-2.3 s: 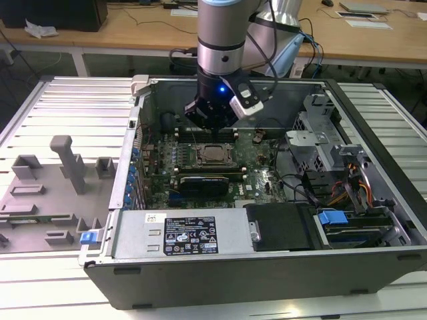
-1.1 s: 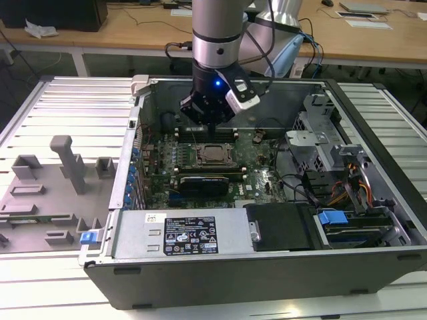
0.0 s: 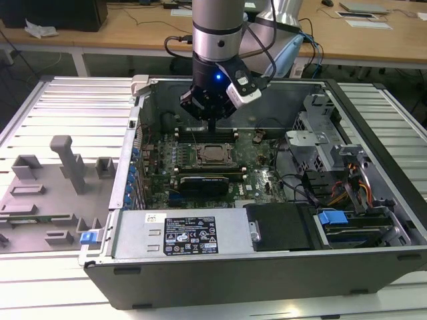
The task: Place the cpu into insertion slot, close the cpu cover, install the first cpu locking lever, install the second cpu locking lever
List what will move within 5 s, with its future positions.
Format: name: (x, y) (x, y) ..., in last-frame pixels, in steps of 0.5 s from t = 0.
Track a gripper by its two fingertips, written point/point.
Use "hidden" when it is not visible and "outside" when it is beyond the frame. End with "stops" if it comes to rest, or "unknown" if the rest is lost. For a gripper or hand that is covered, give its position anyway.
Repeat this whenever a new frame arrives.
metal cpu locking lever: (193, 136) (193, 136) (193, 136) (193, 136) (193, 136) (193, 136) (193, 136) (193, 136) (198, 136) (202, 137) (206, 137)
gripper: (211, 132)/(211, 132) (208, 132)/(207, 132) (203, 132)/(202, 132) (195, 132)/(195, 132) (188, 130)/(187, 130) (185, 126)/(185, 126) (183, 122)/(183, 122) (183, 124)/(183, 124) (184, 122)/(183, 122) (186, 123)/(186, 123) (193, 123)/(193, 123)

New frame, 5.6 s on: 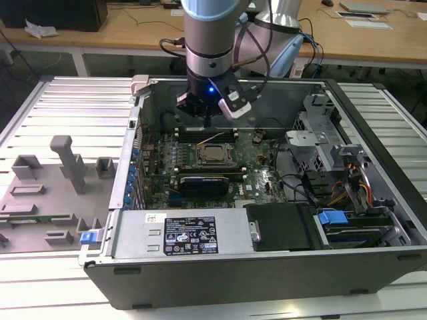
gripper: (207, 124)/(207, 124) (212, 124)/(212, 124) (213, 125)/(213, 125) (215, 126)/(215, 126) (216, 130)/(216, 130) (217, 133)/(216, 133) stops

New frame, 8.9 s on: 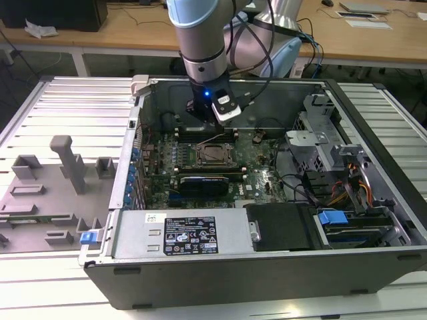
gripper: (220, 132)/(220, 132) (220, 131)/(220, 131) (219, 131)/(219, 131) (217, 132)/(217, 132) (216, 134)/(216, 134) (217, 137)/(216, 137) (218, 139)/(218, 139) stops

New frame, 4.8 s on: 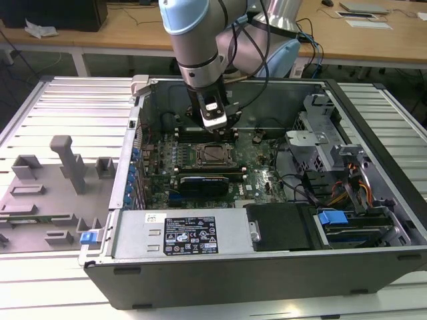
gripper: (220, 140)/(220, 140) (220, 141)/(220, 141) (220, 141)/(219, 141) (220, 142)/(219, 142) (219, 142)/(219, 142) (220, 139)/(220, 139) (220, 136)/(220, 136) (220, 135)/(220, 135) (216, 136)/(216, 136) (210, 138)/(210, 138) (210, 143)/(210, 143)

